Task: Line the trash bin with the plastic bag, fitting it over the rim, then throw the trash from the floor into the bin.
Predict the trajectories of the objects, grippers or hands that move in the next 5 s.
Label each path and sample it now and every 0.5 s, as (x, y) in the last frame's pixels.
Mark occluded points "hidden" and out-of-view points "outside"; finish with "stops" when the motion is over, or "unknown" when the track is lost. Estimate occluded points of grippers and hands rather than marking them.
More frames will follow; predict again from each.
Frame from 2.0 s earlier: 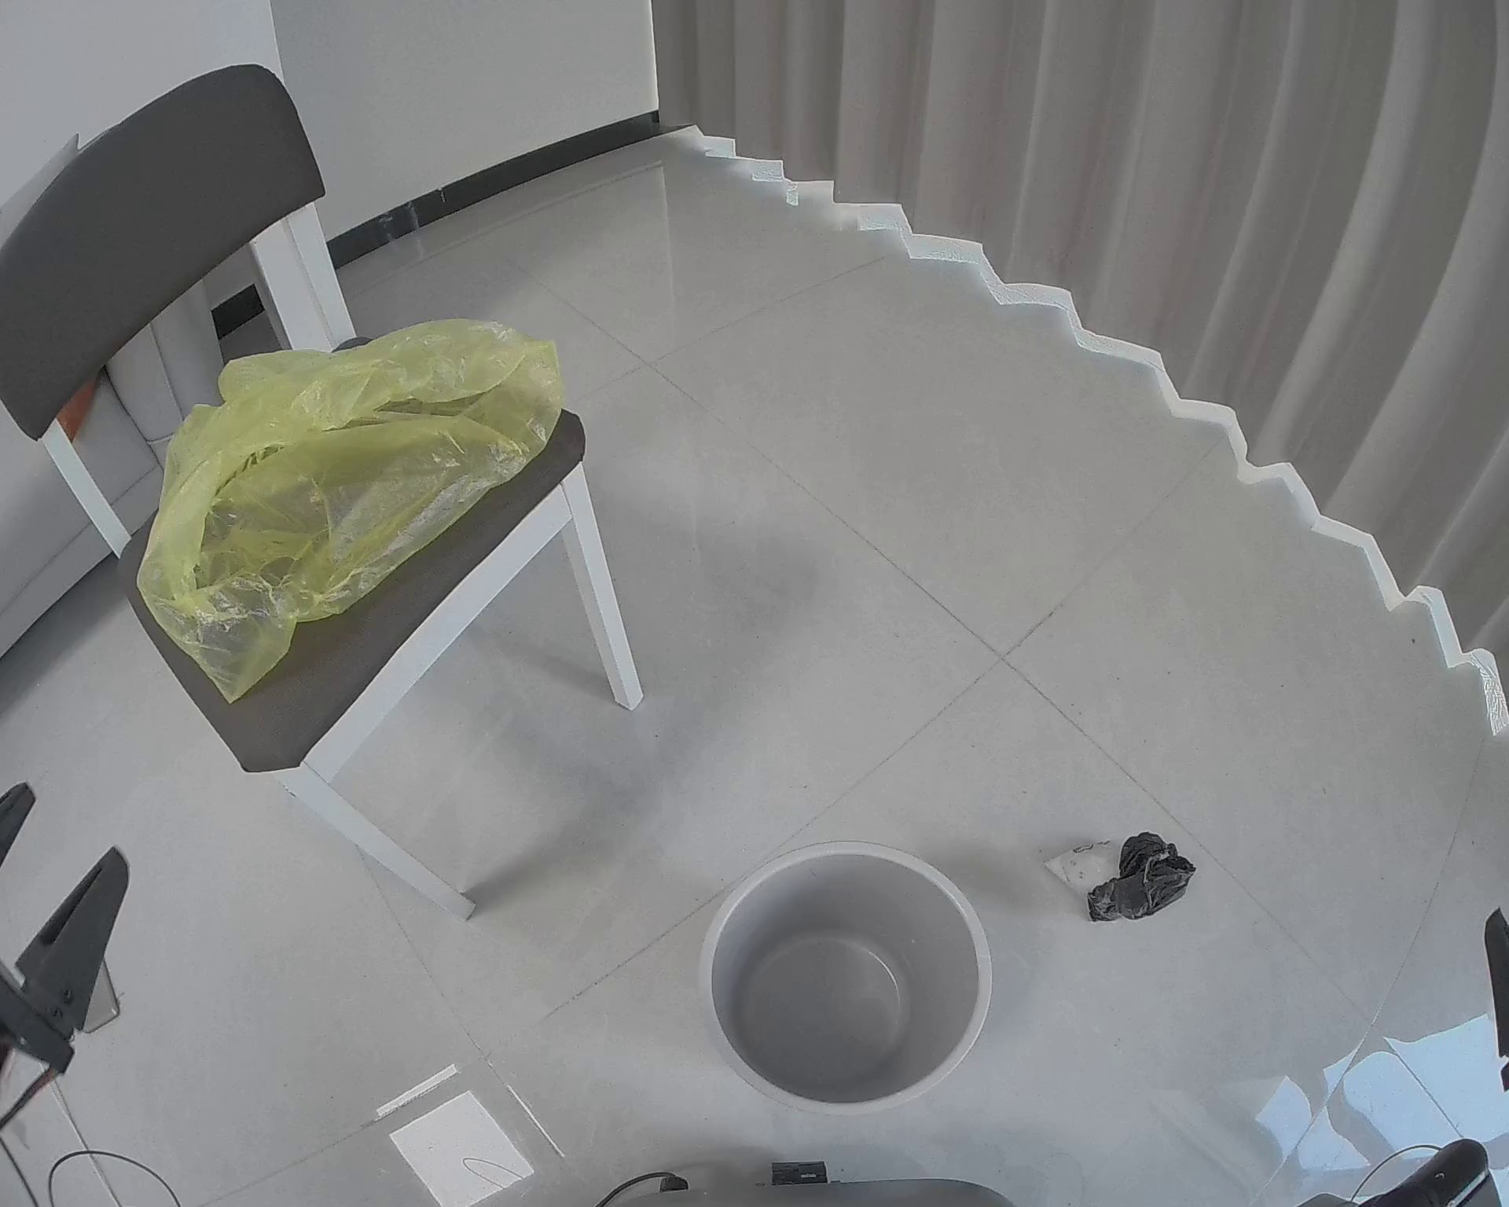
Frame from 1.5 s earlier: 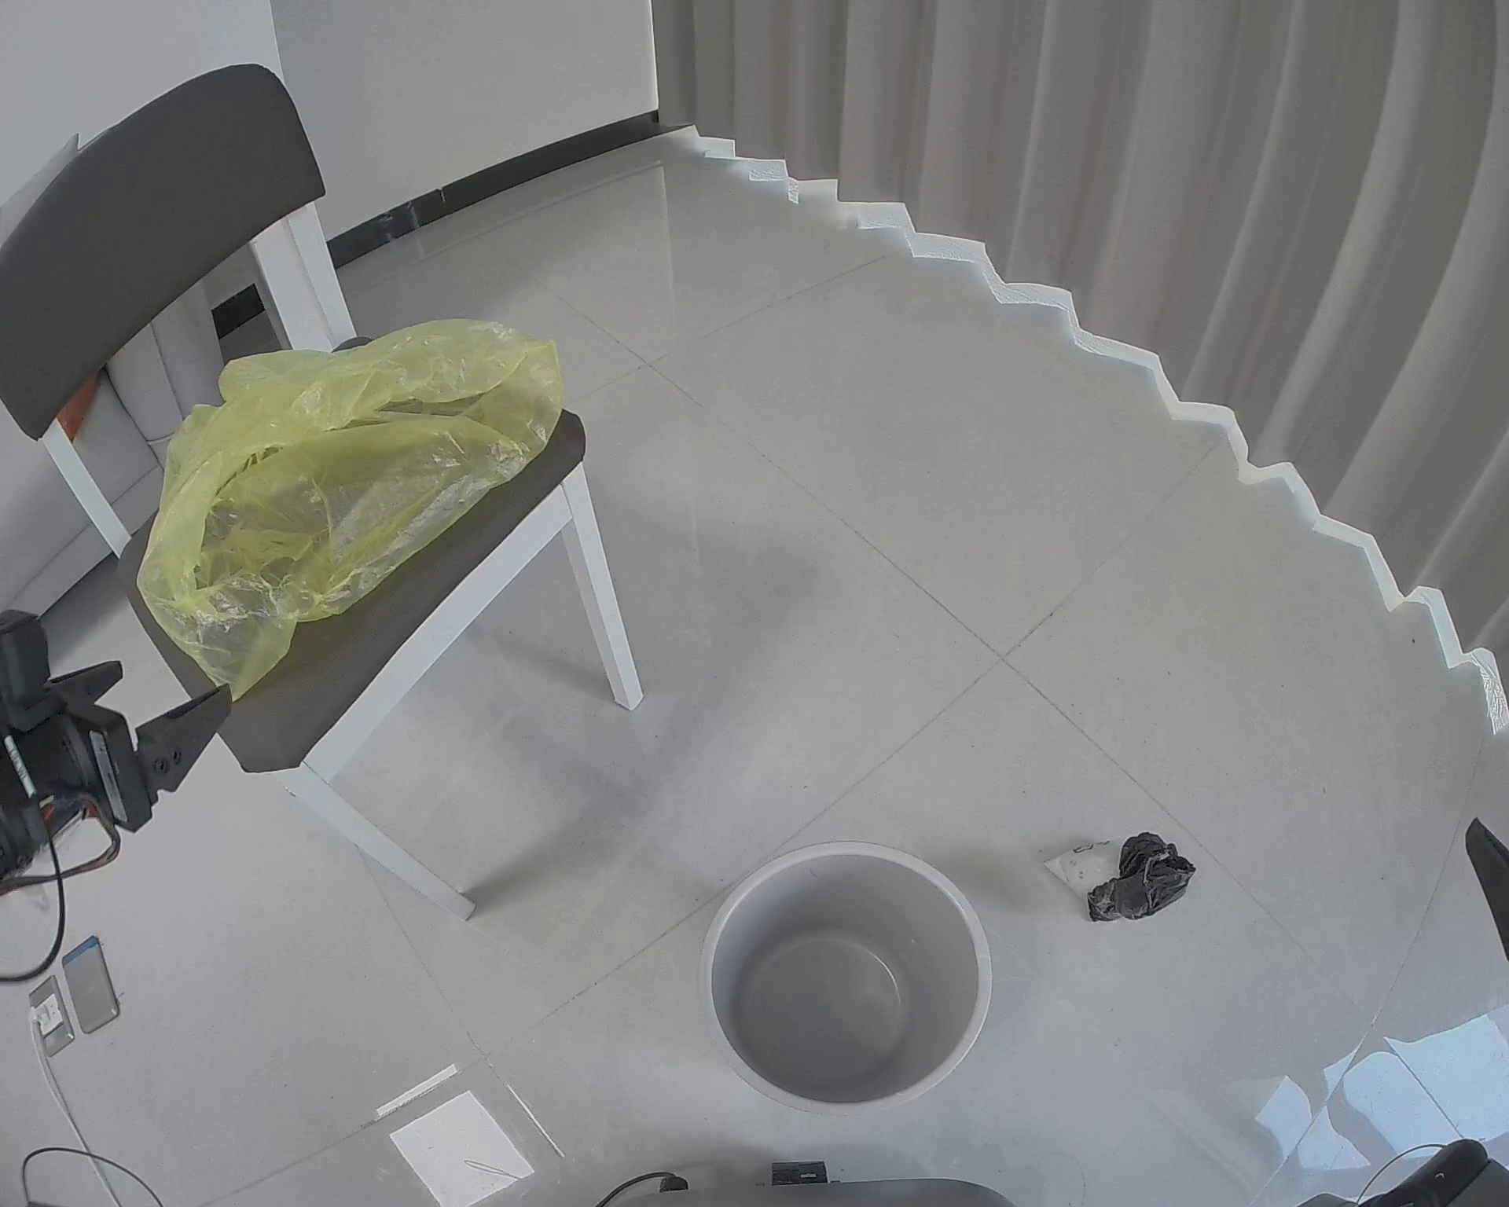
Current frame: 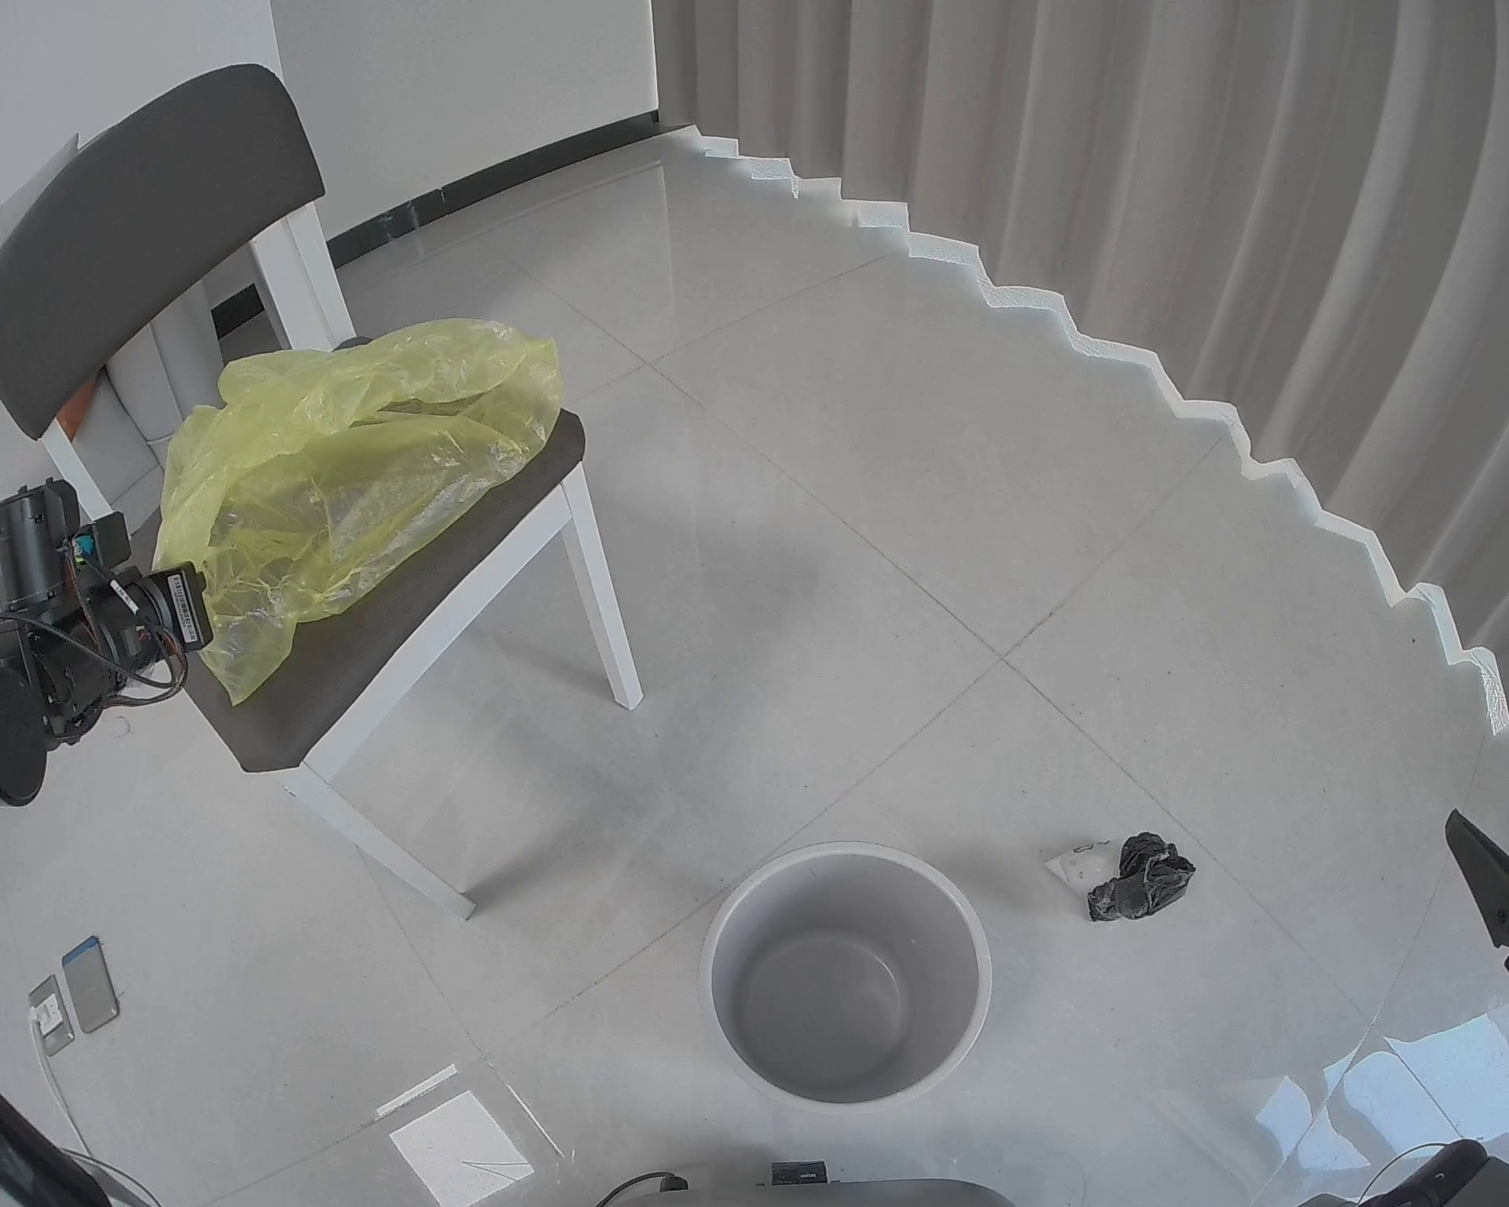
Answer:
yellow plastic bag: (351, 486) (424, 436) (523, 641) (626, 670) (713, 668) (732, 653) (741, 657) (671, 609) (656, 596) (660, 596) (651, 566)
robot's left gripper: (186, 596) (296, 503) (304, 579) (409, 556) (472, 539) (485, 467) (478, 475) (381, 375) (363, 323) (370, 328) (345, 274)
robot's right gripper: outside outside (1455, 537) (1337, 421) (1196, 436) (1098, 514) (1121, 580) (1178, 621) (1119, 636) (1115, 661) (1211, 781)

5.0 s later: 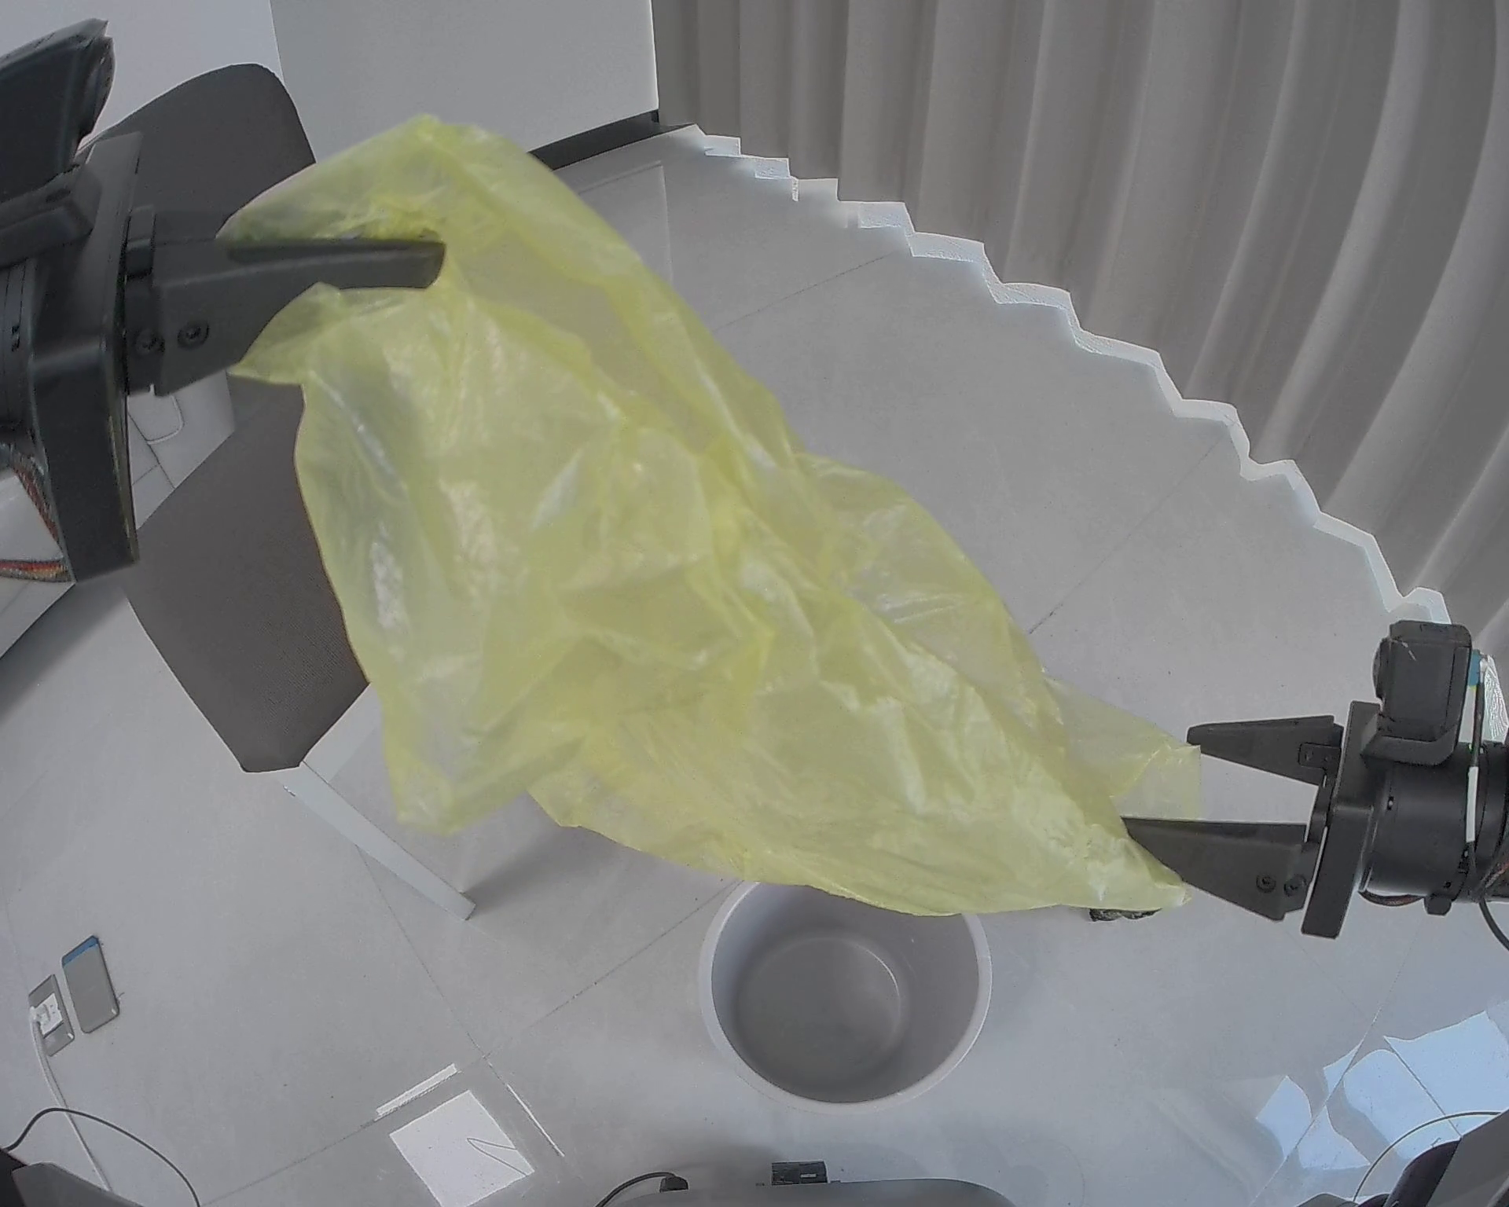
yellow plastic bag: (651, 566) (618, 563) (631, 569) (643, 574) (706, 725) (782, 913) (839, 988) (882, 976) (879, 982) (863, 993) (847, 1004)
robot's left gripper: (345, 274) (325, 243) (336, 230) (372, 265) (420, 504) (479, 829) (615, 915) (713, 925) (710, 988) (707, 984) (672, 966)
robot's right gripper: (1211, 781) (1145, 789) (1010, 807) (1014, 807) (1074, 786) (1116, 870) (1116, 911) (1090, 919) (1088, 1005) (1076, 1023) (1046, 987)

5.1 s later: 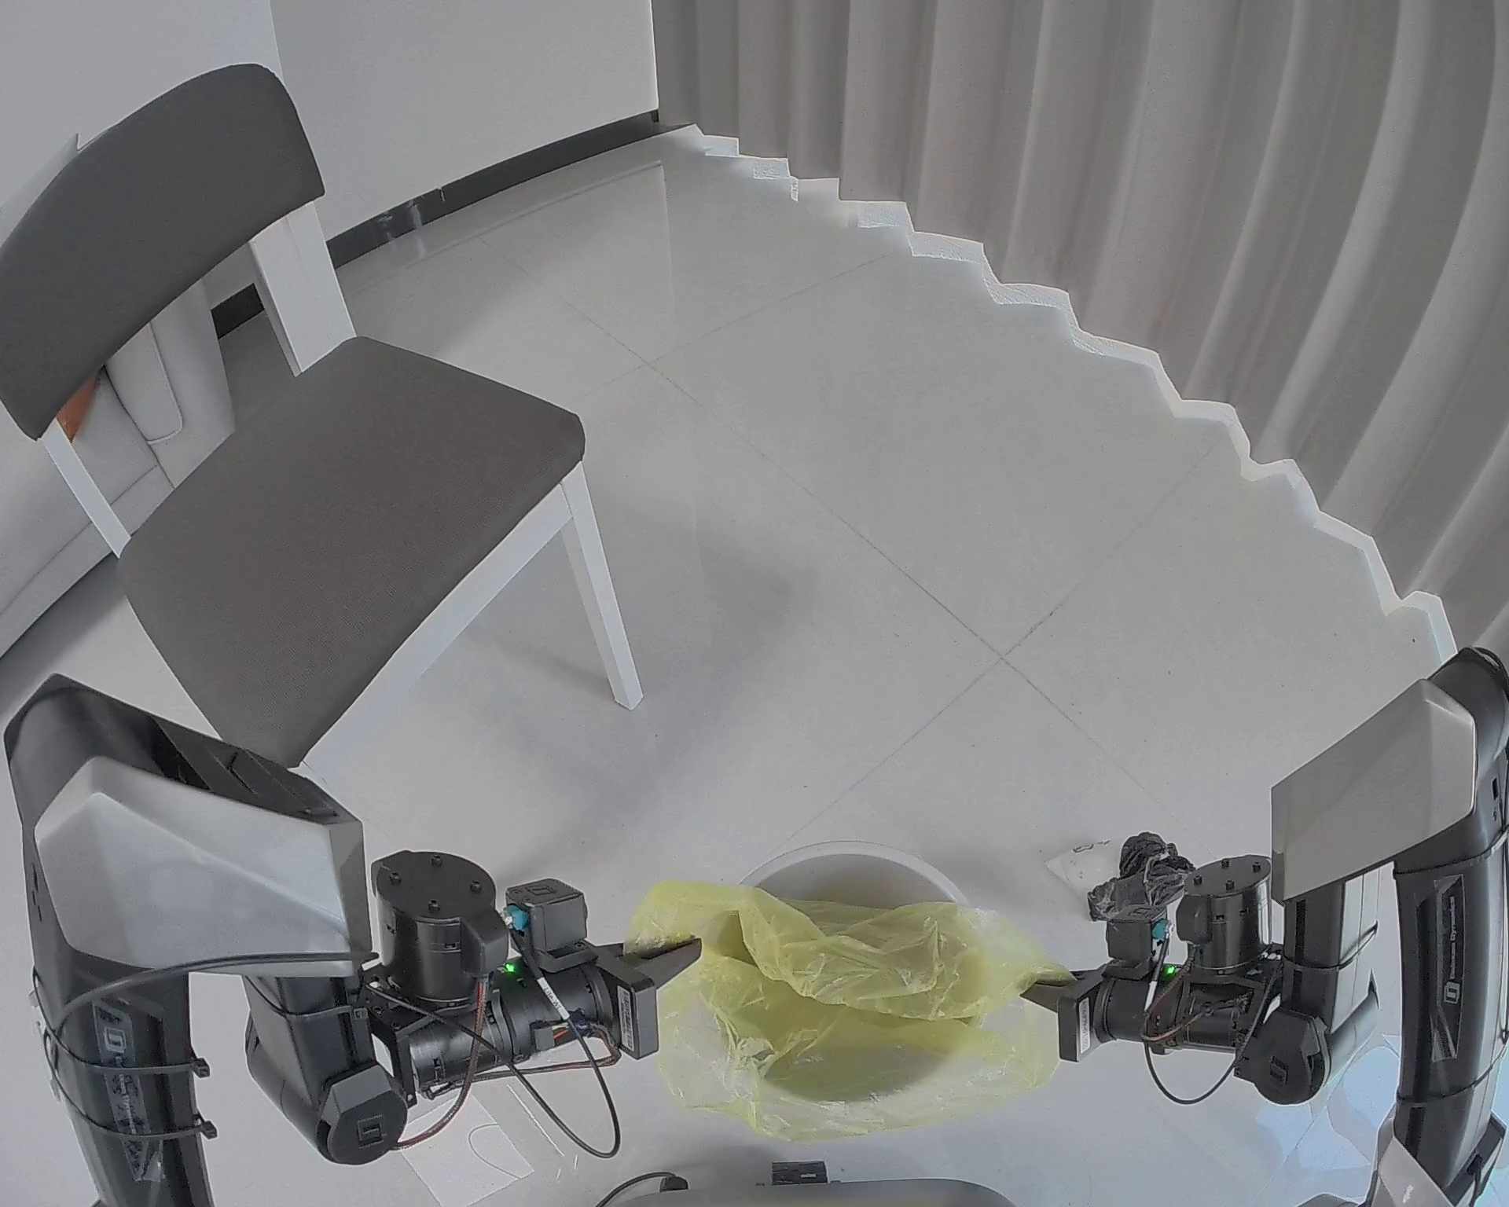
yellow plastic bag: (844, 1007) (844, 999) (841, 999) (836, 998) (828, 994) (820, 991) (820, 990) (828, 975) (833, 950) stops
robot's left gripper: (671, 960) (671, 947) (680, 926) (679, 933) (673, 915) (658, 884) (641, 877) (597, 857) (564, 863) stops
robot's right gripper: (1047, 989) (1065, 966) (993, 952) (906, 962) (872, 944) (858, 965) (861, 961) (888, 876) (926, 790) (928, 771) (918, 789)

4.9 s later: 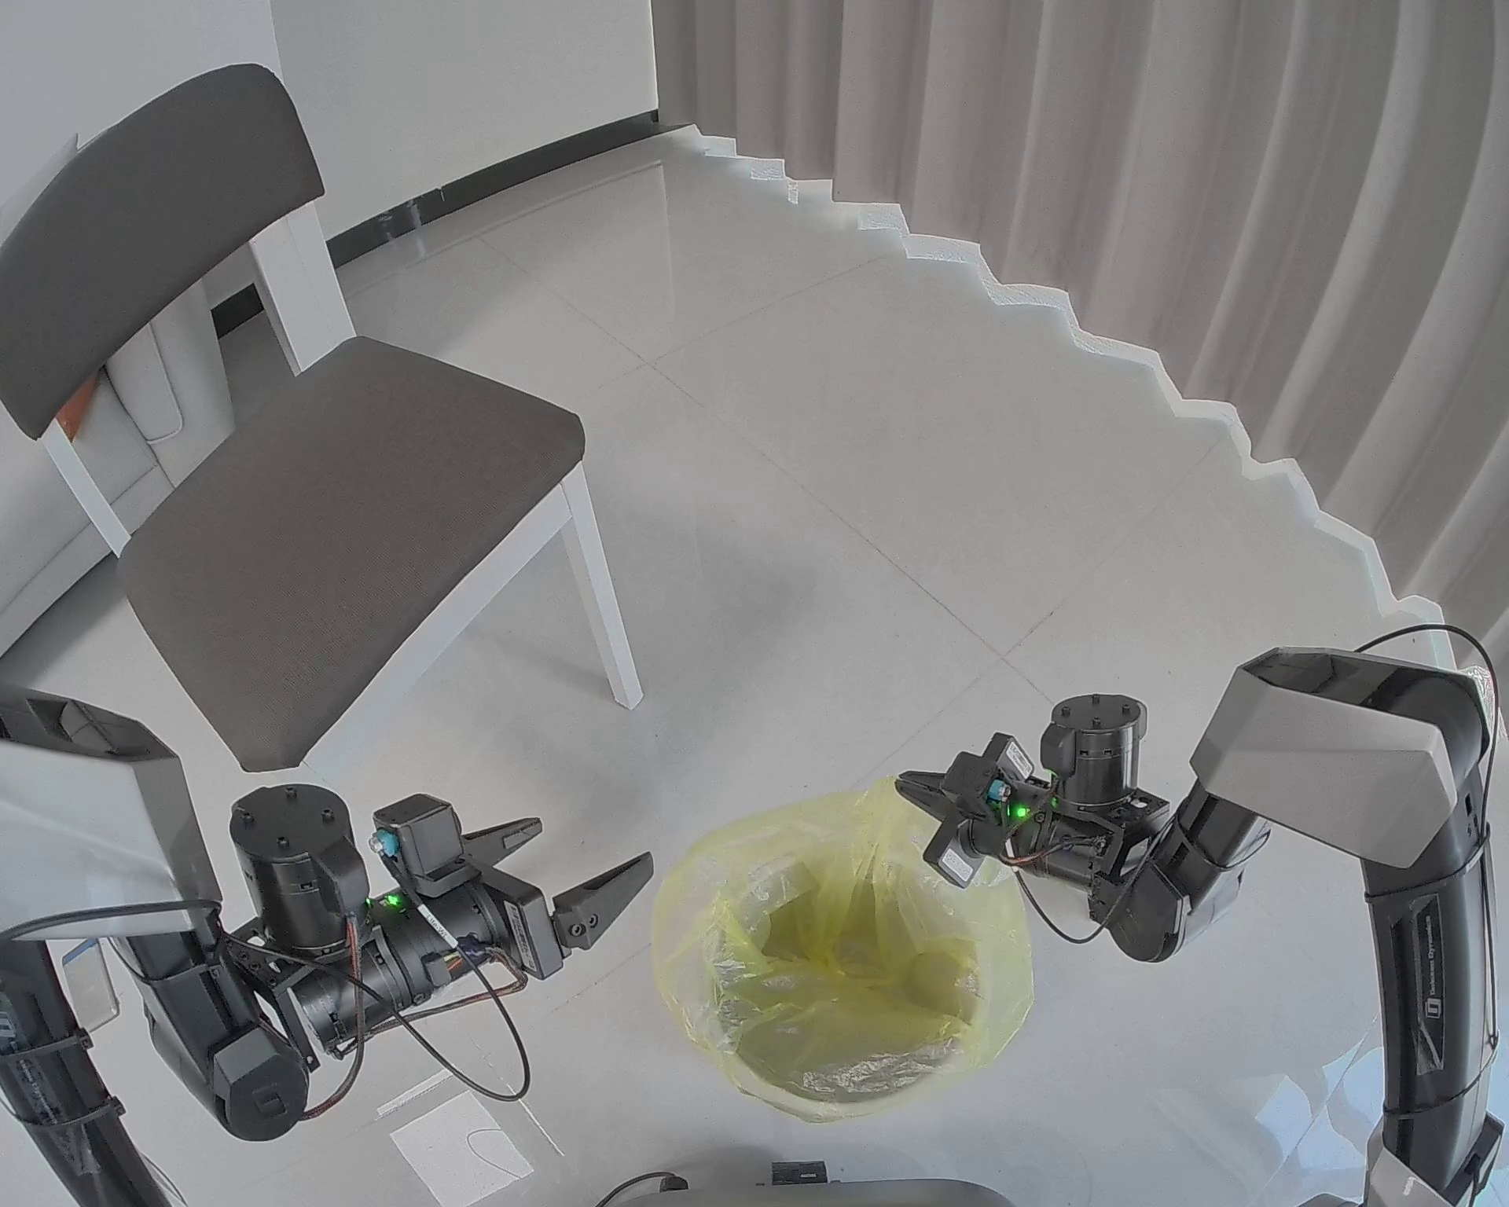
robot's left gripper: (565, 864) (610, 853) (650, 894) (654, 873) (642, 875) (649, 883) (625, 881) (634, 872) (641, 881) stops
robot's right gripper: (920, 788) (924, 793) (1035, 785) (1040, 825) (927, 906) (968, 881) (988, 855) (1042, 809) (1026, 845) (1058, 824) (1012, 851)

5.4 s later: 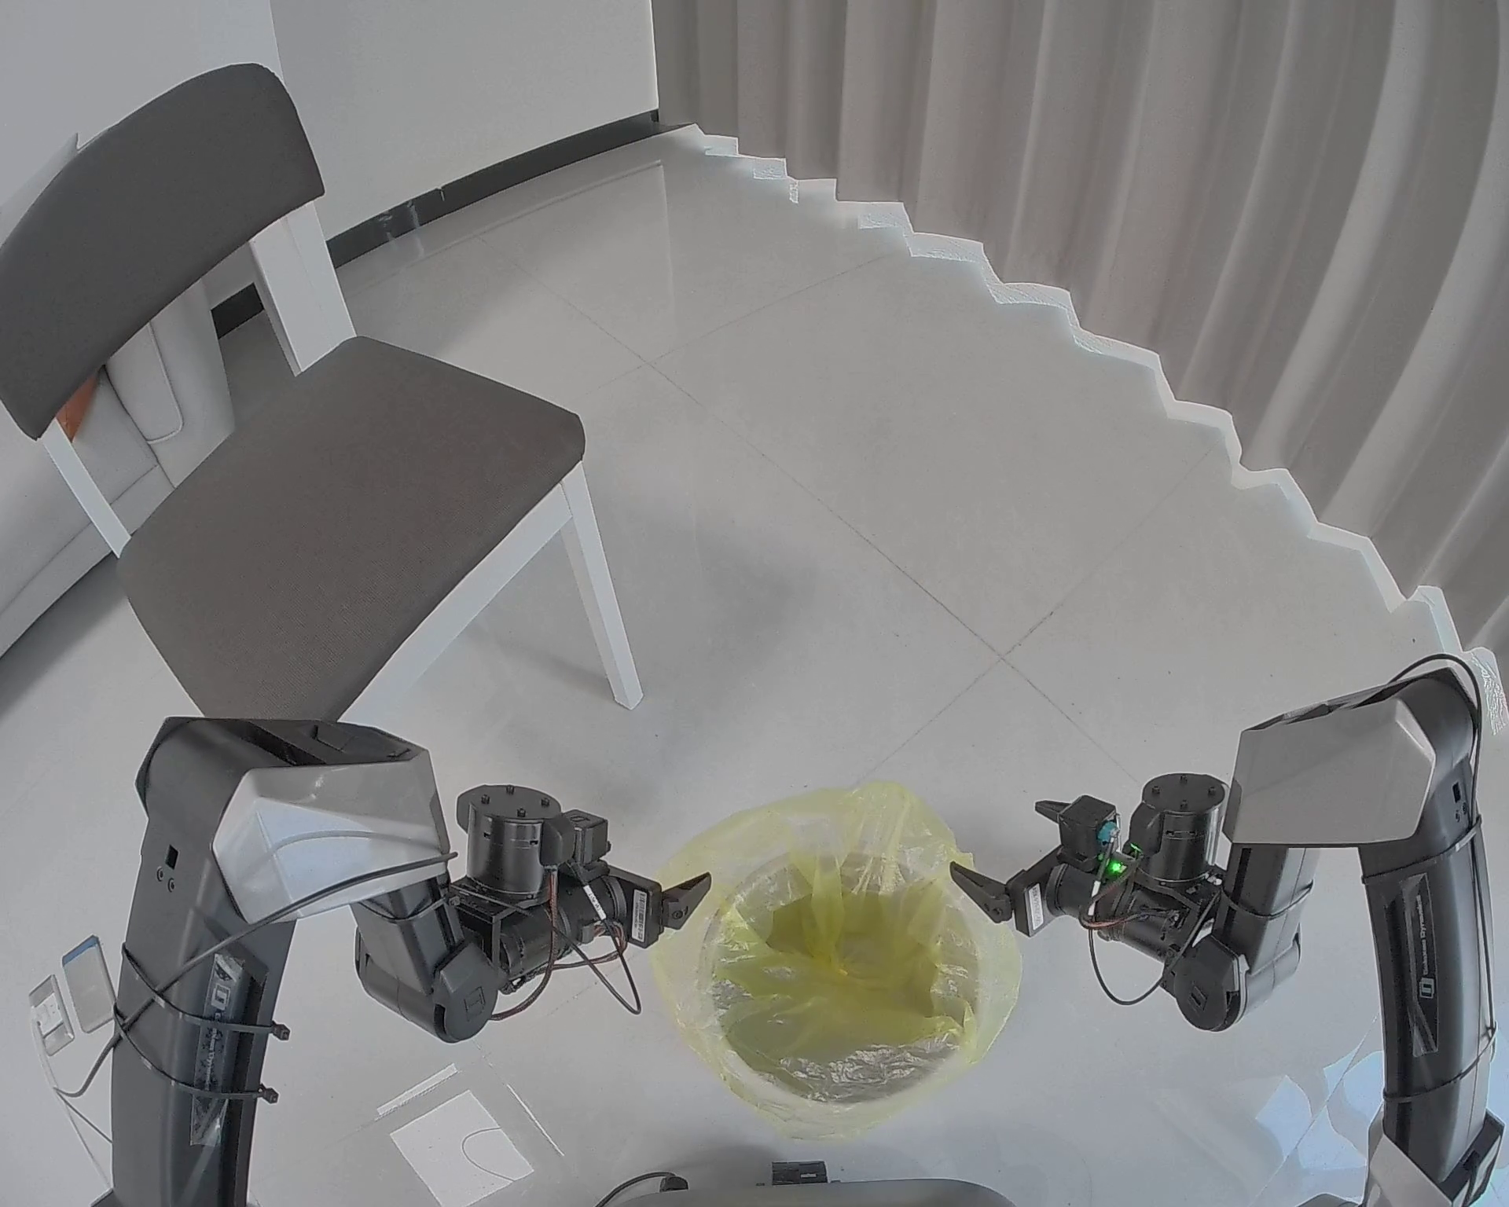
yellow plastic bag: (837, 962) (832, 965) (827, 969) (824, 972) (828, 974) (828, 974) (828, 974) (828, 968) (828, 954) (828, 929) (828, 924)
crumpled black and white trash: (1127, 877) (1127, 877) (1127, 877) (1127, 877) (1127, 877) (1127, 877) (1127, 877) (1126, 873) (1123, 862) (1118, 841) (1118, 837)
robot's left gripper: (643, 874) (638, 886) (623, 880) (604, 879) (624, 906) (627, 849) (585, 779) (578, 763) (576, 757) (573, 762) (573, 770)
robot's right gripper: (1015, 843) (1012, 855) (1025, 847) (1048, 825) (1089, 767) (1182, 722) (1187, 821) (1171, 816) (1172, 802) stops

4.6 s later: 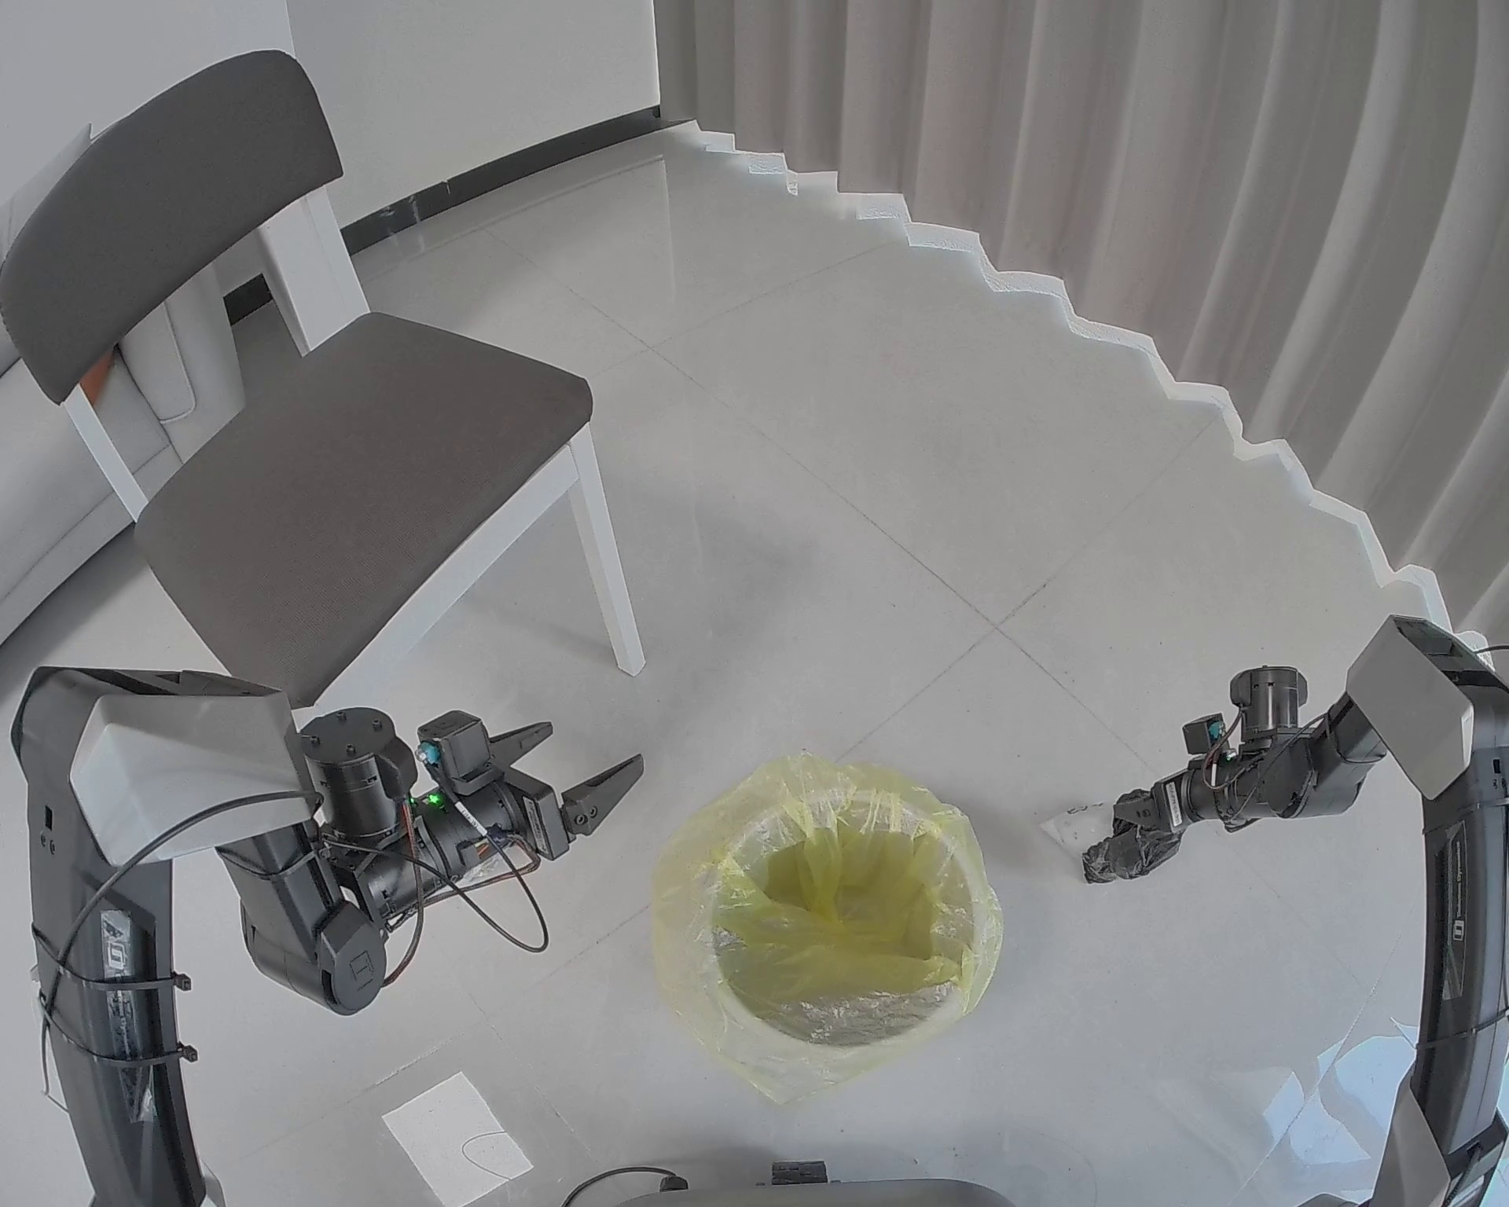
crumpled black and white trash: (1118, 837) (1118, 837) (1122, 832) (1142, 809) (1123, 766) (1094, 719) (1030, 768) (966, 817) (909, 864) (882, 903) (865, 926)
robot's left gripper: (572, 764) (573, 771) (573, 779) (580, 810) (576, 821) (559, 825) (550, 828) (534, 816) (525, 818) (517, 814) (496, 818)
robot's right gripper: (1168, 791) (1166, 795) (1173, 791) (1192, 766) (1203, 698) (1158, 651) (1074, 689) (997, 751) (958, 798) (930, 845) (871, 958)

